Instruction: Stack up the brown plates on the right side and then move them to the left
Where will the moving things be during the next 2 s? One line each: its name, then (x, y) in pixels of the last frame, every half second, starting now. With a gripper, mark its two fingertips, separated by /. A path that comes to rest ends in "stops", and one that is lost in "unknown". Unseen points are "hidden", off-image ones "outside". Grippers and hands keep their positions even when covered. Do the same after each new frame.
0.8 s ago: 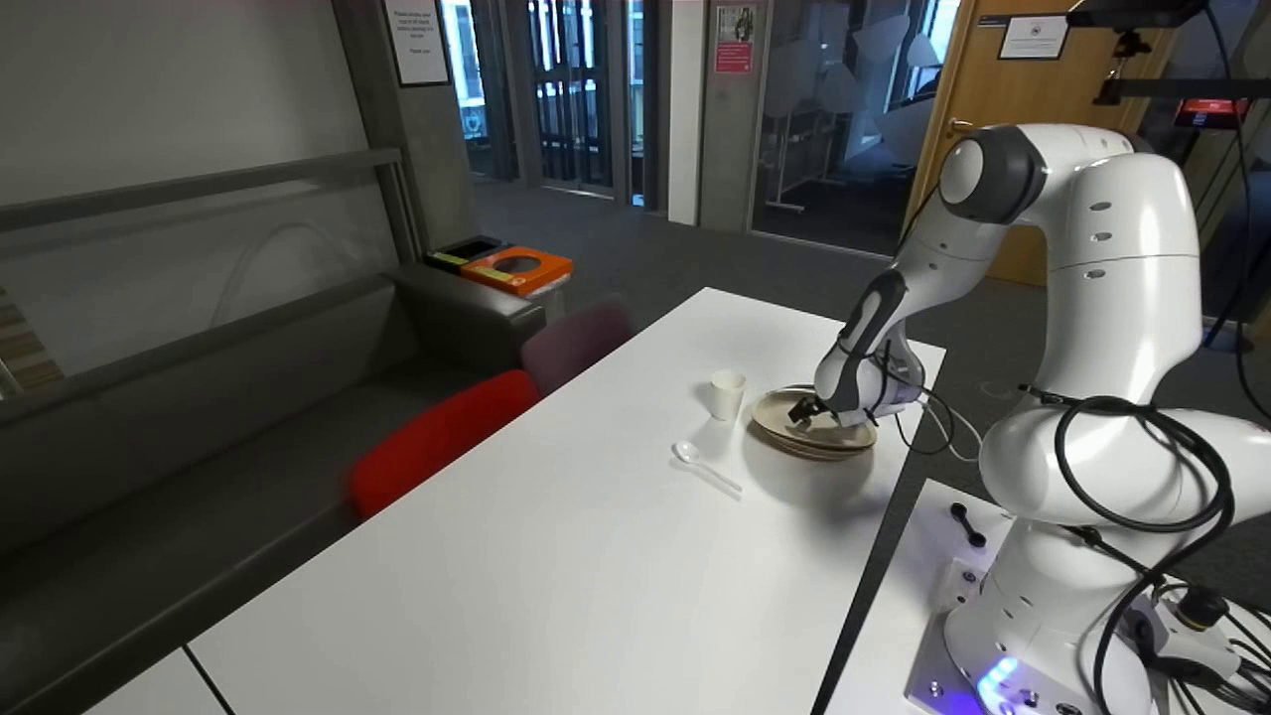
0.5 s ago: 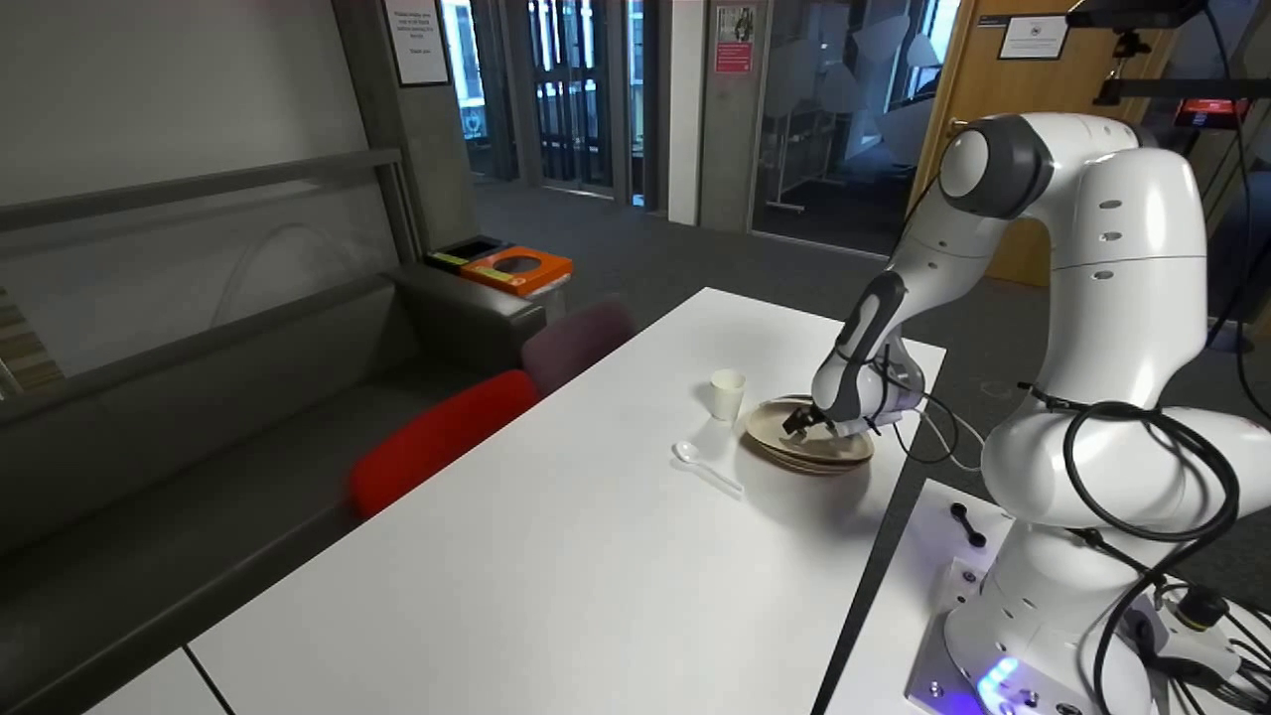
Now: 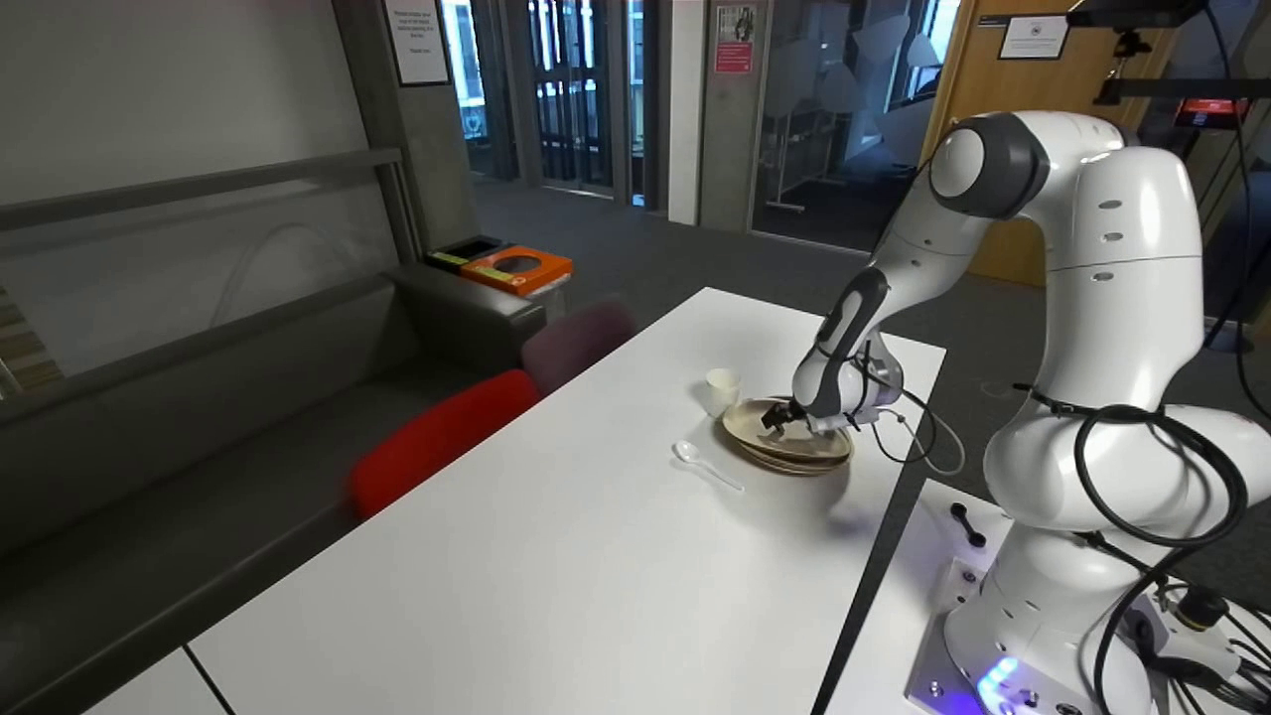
gripper: (809, 430)/(775, 436) (793, 410)/(757, 412) (800, 393)/(764, 391) (831, 332)/(796, 322) (879, 317)/(840, 305)

